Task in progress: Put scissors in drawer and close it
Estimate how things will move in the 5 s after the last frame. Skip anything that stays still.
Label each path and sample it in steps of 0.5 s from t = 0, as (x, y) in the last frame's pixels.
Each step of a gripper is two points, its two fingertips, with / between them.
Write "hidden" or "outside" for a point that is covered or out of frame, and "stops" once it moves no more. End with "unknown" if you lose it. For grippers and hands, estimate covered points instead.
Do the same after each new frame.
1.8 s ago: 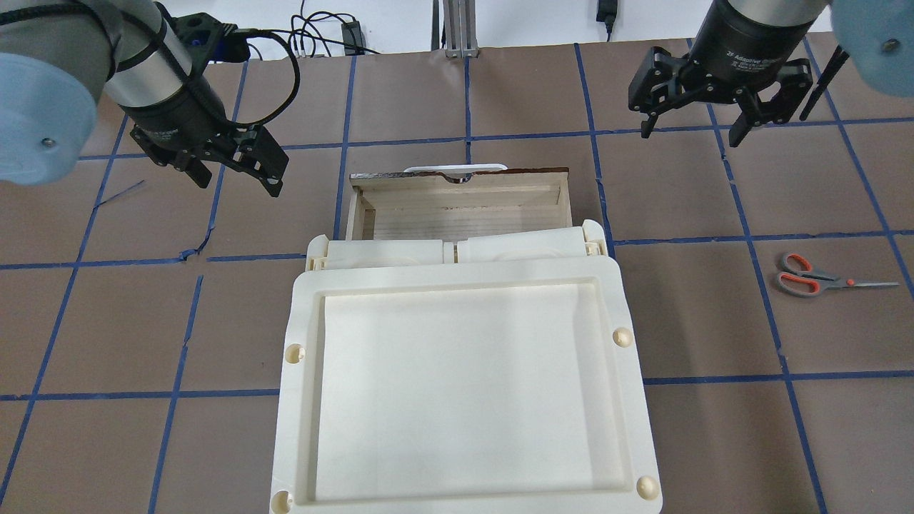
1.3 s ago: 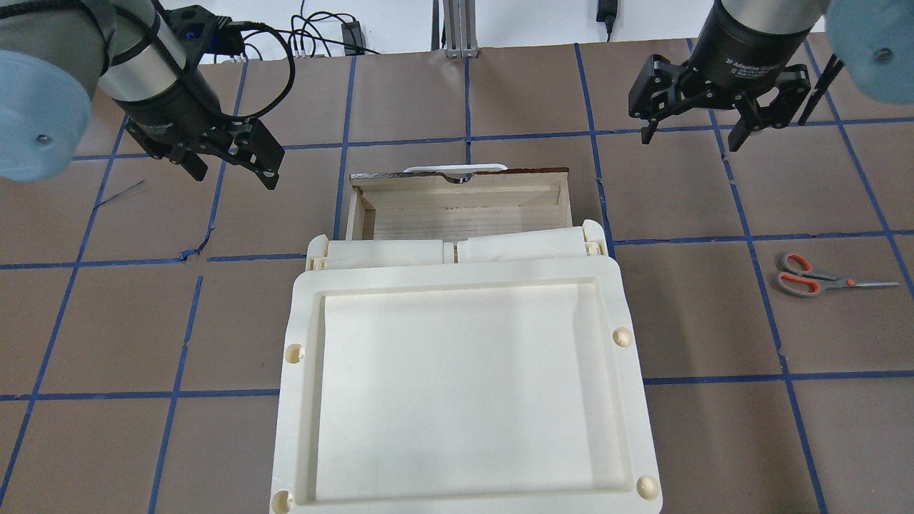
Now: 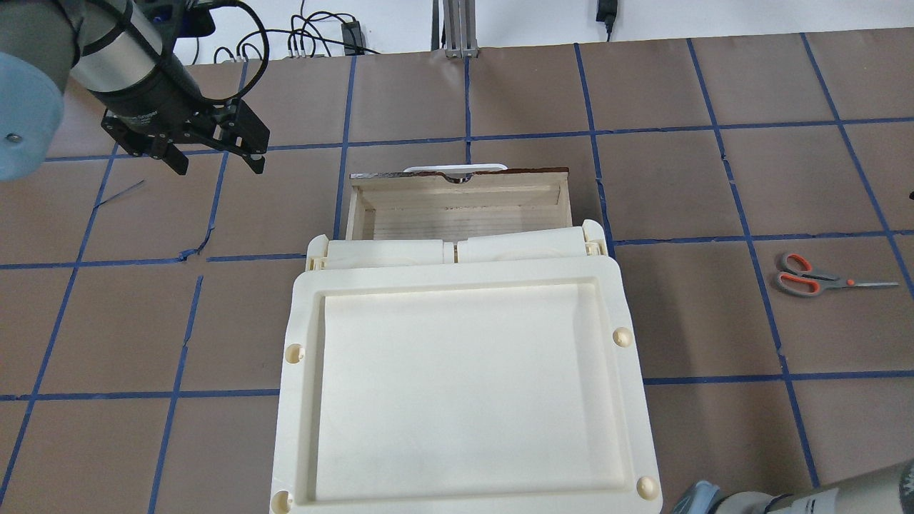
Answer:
scissors with orange-grey handles: (828, 278) (828, 278) (828, 278) (828, 278) (828, 278) (830, 259) (823, 226) (738, 150) (610, 120) (515, 152) (442, 179)
robot's left gripper: (189, 168)/(259, 166) (190, 173)/(260, 169) (189, 174)/(260, 171) (192, 176)/(261, 174) (192, 177)/(262, 174) (192, 177)/(262, 175) (193, 177)/(263, 175) (190, 175)/(260, 172) (185, 172)/(256, 169) (172, 175)/(246, 174) (164, 175)/(239, 174)
robot's right gripper: outside (865, 275)/(868, 226) (844, 293)/(844, 249) (841, 295)/(839, 252) (836, 295)/(833, 258) (834, 284)/(832, 267) (833, 243)/(831, 225) (748, 150)/(747, 131) (596, 137)/(595, 118) (467, 170)/(467, 151) (452, 197)/(451, 179)

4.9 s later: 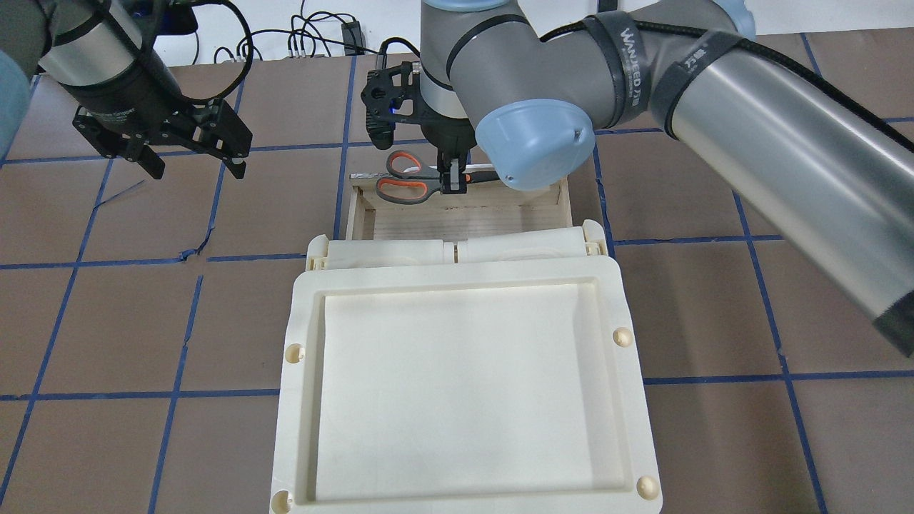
scissors with orange-grey handles: (441, 177) (443, 185) (444, 193) (445, 202) (443, 210) (445, 216) (446, 220) (446, 221) (447, 222) (449, 227) (450, 230)
robot's left gripper: (165, 173)/(239, 172) (155, 183)/(232, 182) (138, 178)/(219, 180) (145, 192)/(225, 193) (143, 188)/(222, 189) (148, 193)/(226, 195) (147, 191)/(225, 191) (145, 188)/(224, 188) (145, 191)/(225, 191) (148, 187)/(227, 188) (163, 178)/(239, 177)
robot's right gripper: (448, 192)/(447, 174) (460, 212)/(459, 194) (457, 214)/(458, 197) (453, 215)/(453, 198) (452, 224)/(453, 207) (454, 231)/(455, 214) (454, 235)/(455, 218) (454, 236)/(455, 219) (454, 237)/(455, 220) (455, 239)/(456, 222) (452, 247)/(455, 207)

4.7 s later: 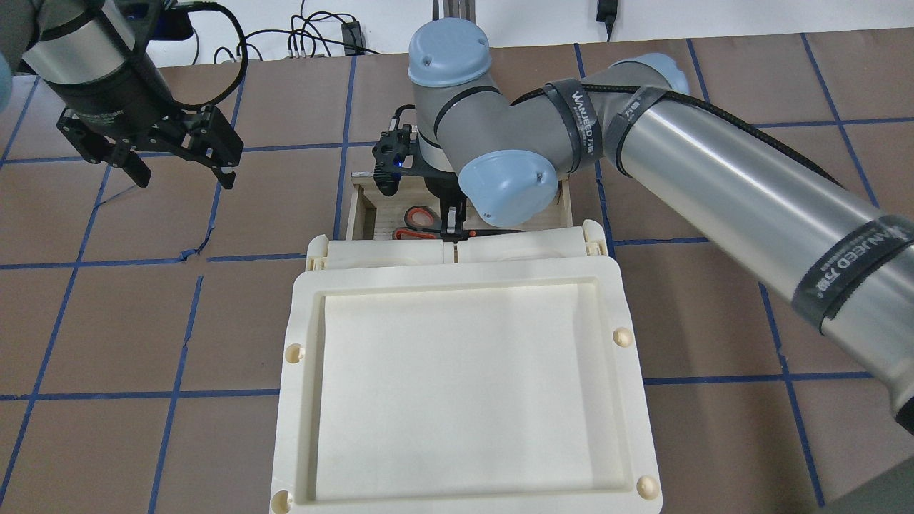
robot's left gripper: (151, 181)/(229, 182) (178, 177)/(252, 174) (181, 178)/(254, 173) (177, 179)/(251, 172) (176, 180)/(251, 172) (177, 180)/(251, 172) (186, 151)/(257, 143) (236, 127)/(295, 118) (288, 128)/(339, 117) (316, 148)/(364, 138) (320, 157)/(368, 146)
robot's right gripper: (454, 242)/(456, 218) (449, 237)/(453, 192) (477, 189)/(489, 133) (577, 136)/(623, 85) (652, 110)/(730, 96) (656, 136)/(738, 141) (659, 142)/(741, 147) stops

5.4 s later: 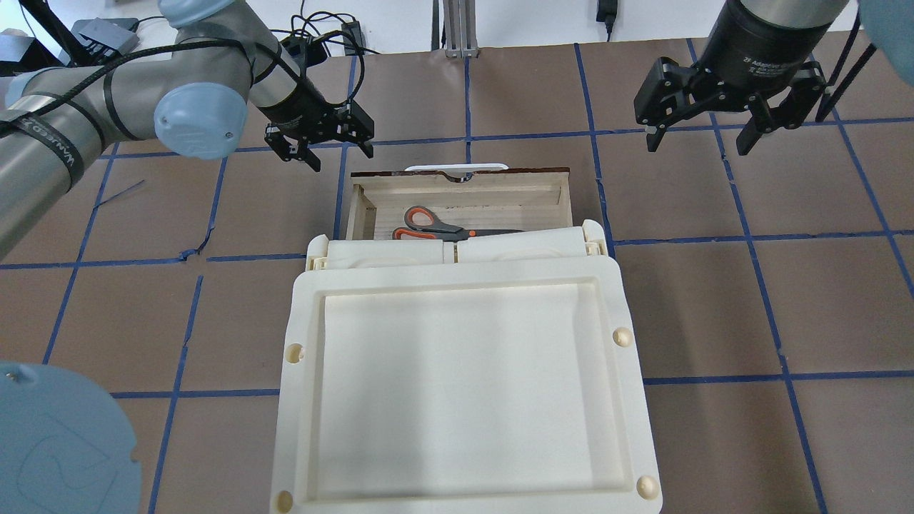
scissors with orange-grey handles: (450, 230) (450, 230) (450, 230) (443, 237) (441, 244) (443, 252) hidden hidden hidden hidden hidden
wooden drawer with white handle: (458, 210) (458, 210) (458, 210) (452, 217) (451, 224) (451, 234) (451, 242) (451, 253) (452, 267) (453, 278) hidden
robot's left gripper: (320, 164)/(368, 151) (321, 176)/(369, 161) (319, 187)/(368, 172) (314, 197)/(365, 181) (313, 205)/(364, 190) (312, 215)/(364, 199) (312, 224)/(364, 209) (311, 239)/(364, 222) (308, 255)/(363, 236) (301, 271)/(358, 252) (300, 278)/(358, 259)
robot's right gripper: (654, 146)/(736, 149) (653, 145)/(736, 149) (654, 145)/(737, 146) (653, 145)/(735, 147) (653, 145)/(735, 146) (653, 145)/(735, 146) (654, 144)/(736, 145) (654, 144)/(735, 145) (652, 135)/(733, 137) (648, 115)/(727, 113) (645, 118)/(723, 116)

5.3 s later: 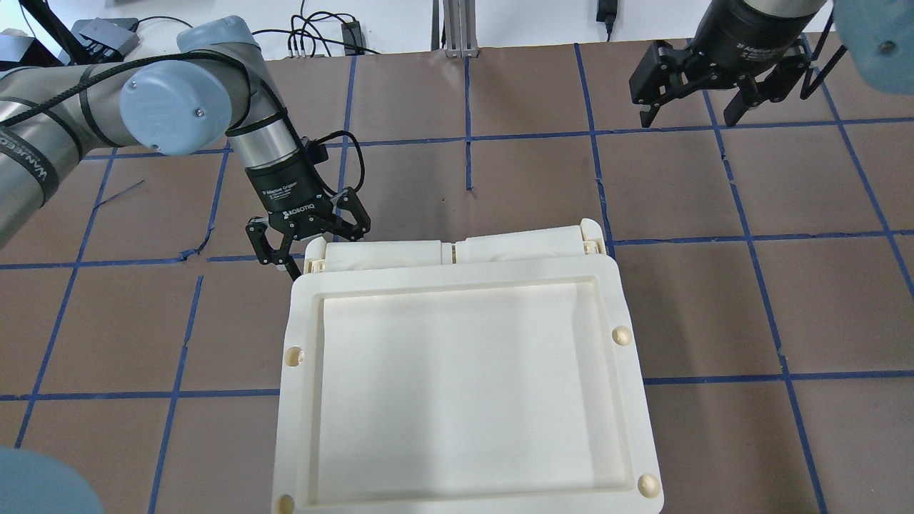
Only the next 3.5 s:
robot's left gripper: (303, 280)/(361, 261) (310, 258)/(366, 241) (295, 197)/(351, 181) (230, 146)/(293, 131) (198, 139)/(266, 127) (178, 159)/(251, 150) stops

